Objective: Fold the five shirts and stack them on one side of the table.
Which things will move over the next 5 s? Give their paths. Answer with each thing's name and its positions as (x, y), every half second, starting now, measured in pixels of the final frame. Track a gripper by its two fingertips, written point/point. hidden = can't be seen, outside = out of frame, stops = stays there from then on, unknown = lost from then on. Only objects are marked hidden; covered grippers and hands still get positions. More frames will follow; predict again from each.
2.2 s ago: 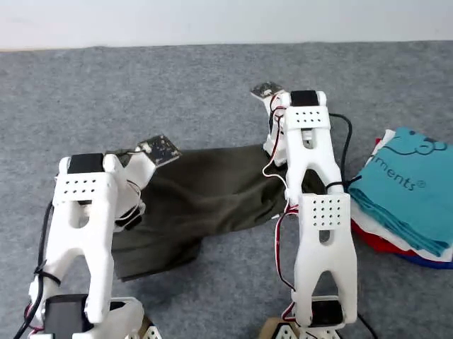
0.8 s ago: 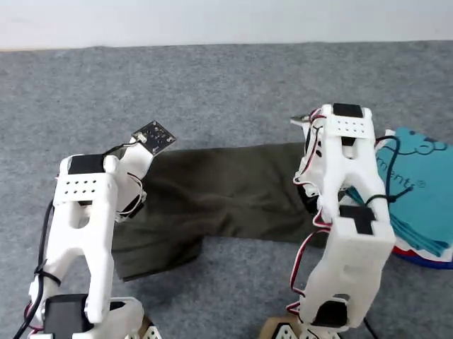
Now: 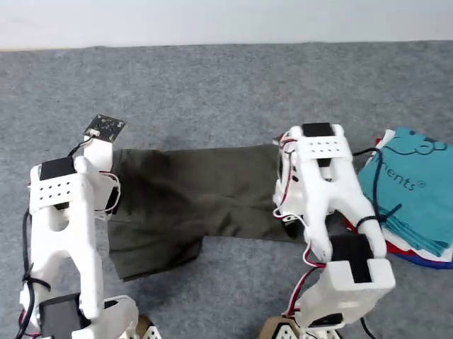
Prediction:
dark olive green T-shirt: (206, 200) (206, 200) (206, 200) (204, 199) (202, 198) (203, 195) (205, 191) stops
left gripper: (115, 198)/(103, 194) (114, 197)/(102, 194) (113, 196)/(102, 194) (113, 196)/(102, 194) (113, 196)/(102, 194) (114, 196)/(102, 193) (114, 194)/(102, 191) (124, 208)/(111, 199) (144, 243)/(130, 220) (150, 266)/(141, 240) (168, 250)/(160, 228)
right gripper: (297, 236)/(319, 230) (299, 233)/(315, 229) (301, 230)/(311, 228) (298, 214)/(307, 213) (295, 198)/(303, 197) (287, 168)/(294, 166) (275, 128)/(282, 126) (270, 110)/(277, 108) (277, 124)/(284, 122) (292, 131)/(299, 129) (289, 129)/(296, 127)

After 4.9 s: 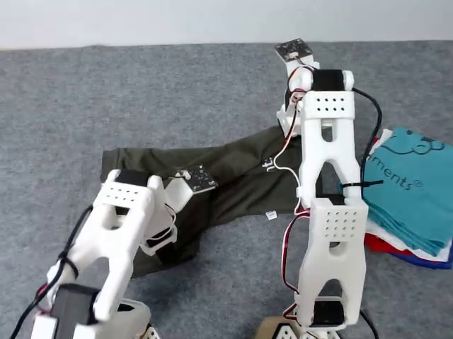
dark olive green T-shirt: (207, 191) (205, 183) (203, 175) (201, 167) (201, 169) (201, 171) (201, 175) (202, 182) (202, 188) stops
left gripper: (171, 261)/(163, 238) (156, 206)/(148, 190) (140, 152)/(134, 143) (125, 98)/(119, 95) (126, 105)/(119, 102) (126, 111)/(119, 108) (124, 124)/(118, 120) (116, 163)/(111, 157) (109, 192)/(105, 185) (109, 216)/(106, 209) (112, 235)/(110, 225)
right gripper: (290, 132)/(297, 130) (289, 117)/(296, 115) (289, 101)/(296, 99) (288, 86)/(295, 84) (286, 89)/(293, 86) (283, 91)/(290, 89) (283, 100)/(290, 97) (295, 132)/(302, 129) (297, 165)/(304, 162) (298, 183)/(305, 181) (293, 186)/(302, 182)

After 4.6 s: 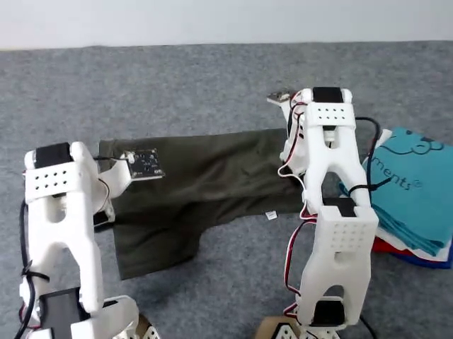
left gripper: (109, 221)/(107, 213) (113, 239)/(111, 228) (117, 256)/(116, 243) (112, 271)/(109, 255) (54, 257)/(45, 243) outside outside outside outside outside outside
right gripper: (299, 186)/(306, 184) (291, 186)/(301, 182) (283, 186)/(297, 180) (265, 191)/(280, 183) (219, 207)/(234, 197) (182, 235)/(191, 222) (151, 271)/(152, 253) (144, 278)/(142, 261) (140, 274)/(140, 264) (138, 270)/(138, 263) (135, 227)/(136, 221)

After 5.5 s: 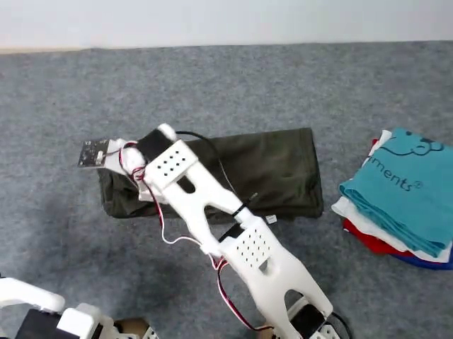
right gripper: (150, 198)/(151, 191) (159, 179)/(163, 171) (162, 188)/(167, 176) (160, 199)/(165, 187) (144, 202)/(147, 190) (133, 209)/(135, 198) (129, 214)/(131, 203) (157, 206)/(161, 197) (173, 197)/(179, 189) (171, 187)/(178, 179) (169, 177)/(176, 169)

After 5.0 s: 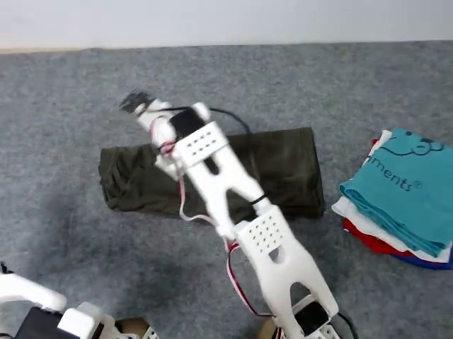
dark olive green T-shirt: (213, 177) (213, 178) (213, 178) (213, 178) (202, 178) (179, 178) (165, 177) (160, 177) (159, 177) (158, 179) (158, 182)
right gripper: (169, 177)/(176, 169) (248, 165)/(262, 161) (289, 168)/(306, 167) (296, 176)/(308, 176) (269, 174)/(276, 173) (200, 166)/(207, 163) (141, 168)/(146, 163) (122, 173)/(127, 168) (123, 169)/(133, 156) (141, 190)/(148, 177) (107, 218)/(112, 204)

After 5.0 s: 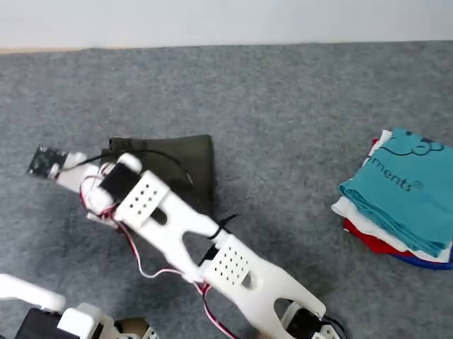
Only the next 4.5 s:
right gripper: (107, 218)/(112, 204) (133, 177)/(139, 165) (108, 158)/(117, 142) (111, 158)/(119, 142) (125, 169)/(131, 154) (102, 137)/(112, 121) (103, 142)/(112, 125) (114, 195)/(121, 180) (93, 210)/(99, 195) (93, 198)/(99, 184)

